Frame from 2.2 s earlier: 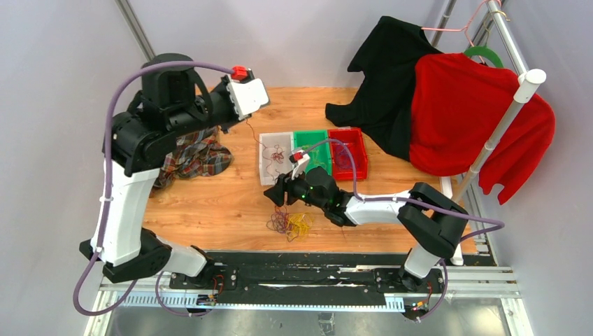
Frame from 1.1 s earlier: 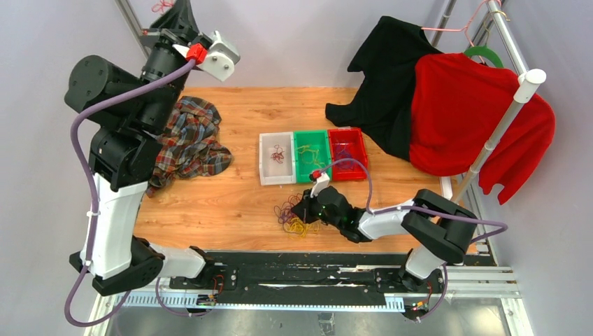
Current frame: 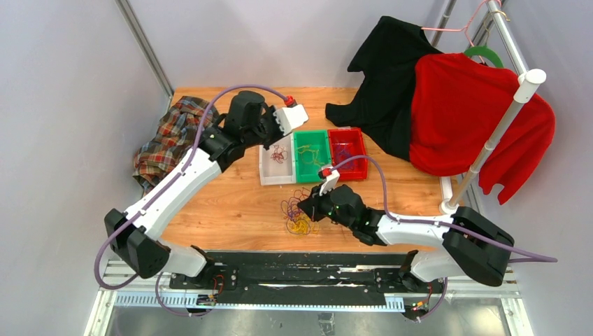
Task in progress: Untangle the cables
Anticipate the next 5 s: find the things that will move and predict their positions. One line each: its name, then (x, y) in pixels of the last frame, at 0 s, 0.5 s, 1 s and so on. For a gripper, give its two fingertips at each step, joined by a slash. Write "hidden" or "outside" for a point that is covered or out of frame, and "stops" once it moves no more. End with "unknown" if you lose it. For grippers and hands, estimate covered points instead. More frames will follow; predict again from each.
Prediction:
red cable: (297, 208) (299, 207) (300, 205) (300, 205) (294, 205) (291, 205) (291, 204) (290, 199) (289, 188) stops
purple cable: (296, 210) (297, 210) (299, 210) (299, 210) (294, 209) (291, 209) (291, 208) (291, 204) (290, 197) (289, 200) (287, 203)
long yellow cable: (298, 225) (300, 224) (301, 223) (301, 223) (300, 223) (299, 222) (299, 222) (299, 219) (298, 214) stops
robot's left gripper: (283, 128)/(283, 128) (289, 150)/(289, 150) (287, 156)/(287, 156) (276, 149)/(285, 163) (284, 150)/(292, 172) (291, 178)/(295, 193) (294, 177)/(297, 184) (298, 180)/(298, 180) (293, 166)/(293, 166) (292, 171)/(292, 171) (292, 158)/(292, 158)
robot's right gripper: (298, 204)/(299, 203) (301, 202)/(301, 201) (304, 200)/(304, 200) (305, 201)/(305, 200) (298, 198)/(299, 198) (292, 196)/(292, 196) (291, 196)/(292, 195) (293, 194)/(298, 191) (309, 190)/(323, 183) (290, 171)/(308, 162) (283, 174)/(300, 168)

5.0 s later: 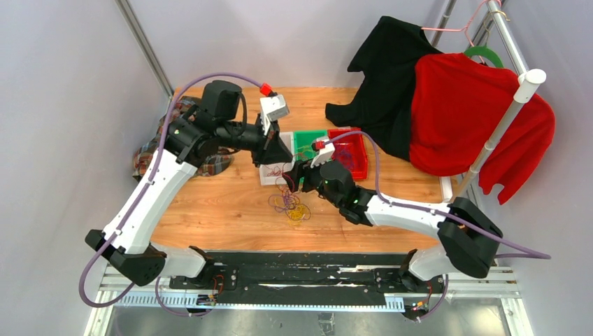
red cable: (287, 187) (280, 164) (274, 144) (257, 105) (240, 77) (259, 130) (275, 147) (278, 152) (277, 154) (277, 158) (277, 162)
robot's left gripper: (292, 159)/(292, 159) (282, 118)/(282, 118) (256, 67)/(256, 67) (221, 26)/(221, 26) outside (247, 50)/(247, 50) (269, 90)/(269, 90) (277, 103)/(277, 103) (275, 80)/(275, 80) (278, 103)/(278, 103) (270, 132)/(270, 132)
robot's right gripper: (283, 174)/(300, 168) (289, 195)/(302, 191) (292, 203)/(304, 200) (292, 205)/(306, 201) (293, 207)/(308, 202) (295, 203)/(311, 198) (300, 203)/(316, 199) (304, 204)/(319, 200) (304, 205)/(319, 200) (305, 203)/(321, 199) (318, 185)/(335, 182)

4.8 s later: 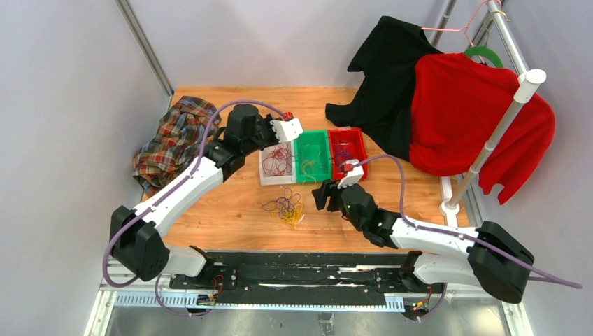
robot's left gripper: (275, 125)/(275, 125) (257, 148)/(257, 148) (270, 149)/(270, 149) (275, 135)/(281, 149) (267, 123)/(279, 148) (261, 147)/(272, 172) (273, 181)/(285, 198) (280, 184)/(289, 192) (285, 190)/(292, 194) (290, 184)/(290, 184) (284, 175)/(284, 175)
robot's right gripper: (314, 190)/(330, 187) (322, 185)/(340, 183) (323, 187)/(339, 184) (319, 191)/(335, 188) (309, 184)/(319, 182) (312, 159)/(312, 159) (308, 151)/(309, 150) (305, 142)/(322, 137) (327, 157)/(347, 153) (320, 172)/(337, 167) (289, 188)/(306, 178)

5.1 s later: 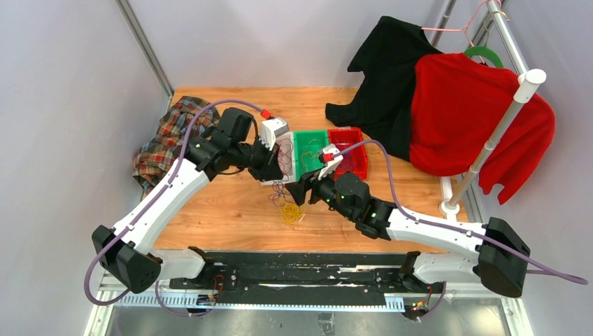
purple cable: (281, 193) (280, 189) (278, 173) (278, 148) (283, 138) (283, 146) (277, 140) (294, 132) (326, 143) (343, 149) (346, 155)
long yellow cable: (292, 213) (292, 213) (289, 213) (282, 207) (287, 193) (277, 192) (282, 205) (295, 219) stops
robot's left gripper: (283, 176)/(283, 176) (285, 176)/(285, 176) (290, 147)/(290, 147) (282, 93)/(282, 93) (279, 85)/(279, 85) (283, 89)/(283, 89) (278, 82)/(278, 82) (290, 82)/(290, 82) (334, 99)/(334, 99) (351, 112)/(351, 112) (356, 127)/(356, 127)
robot's right gripper: (286, 184)/(303, 174) (278, 178)/(295, 170) (276, 187)/(288, 182) (289, 209)/(299, 206) (293, 198)/(310, 191) (283, 189)/(299, 174) (288, 188)/(288, 188) (305, 210)/(306, 209) (336, 190)/(355, 191) (369, 189)/(390, 194) (375, 190)/(396, 197)

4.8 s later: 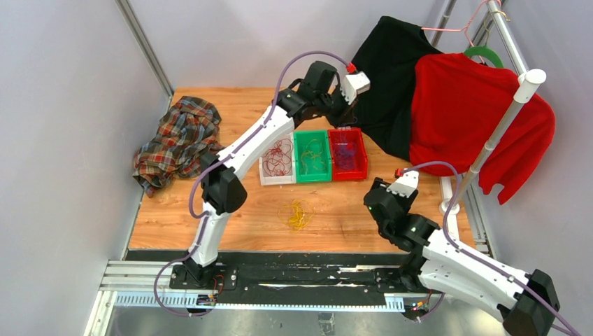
long yellow cable: (297, 217) (297, 217) (297, 217) (297, 217) (297, 217) (297, 217) (297, 215) (294, 207) (291, 201) (288, 198) (290, 188)
robot's left gripper: (354, 120)/(354, 120) (352, 140)/(352, 140) (346, 138)/(350, 148) (316, 128)/(325, 154) (289, 193)/(289, 215) (284, 192)/(286, 212) (289, 203)/(289, 205) (288, 185)/(288, 185) (289, 183)/(289, 183) (291, 158)/(291, 158) (266, 94)/(266, 94)
robot's right gripper: (375, 188)/(396, 195) (376, 189)/(396, 196) (377, 188)/(398, 195) (370, 181)/(394, 187) (354, 183)/(377, 184) (347, 184)/(365, 184) (344, 186)/(357, 185) (312, 191)/(329, 184) (287, 186)/(306, 177) (289, 193)/(297, 190) (296, 206)/(306, 203)

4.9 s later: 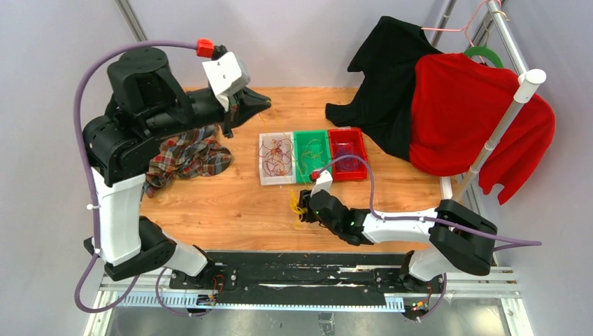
long yellow cable: (296, 197) (239, 118) (242, 129) (240, 126) (260, 161) (265, 186) (276, 176) (283, 183) (269, 171) (273, 174) (288, 168)
robot's left gripper: (271, 102)/(271, 102) (211, 31)/(211, 31) (206, 33)/(206, 33) (220, 53)/(220, 53) (238, 97)/(238, 97) (255, 119)/(255, 119) (260, 126)/(260, 126) (264, 121)/(264, 121) (258, 115)/(258, 115) (248, 92)/(248, 92) (283, 104)/(283, 104)
robot's right gripper: (296, 205)/(306, 202) (304, 214)/(314, 211) (301, 213)/(320, 206) (300, 217)/(314, 201) (312, 143)/(334, 132) (277, 185)/(283, 159) (266, 178)/(276, 153) (253, 176)/(259, 162) (251, 183)/(254, 178) (275, 218)/(278, 215) (311, 183)/(322, 180)

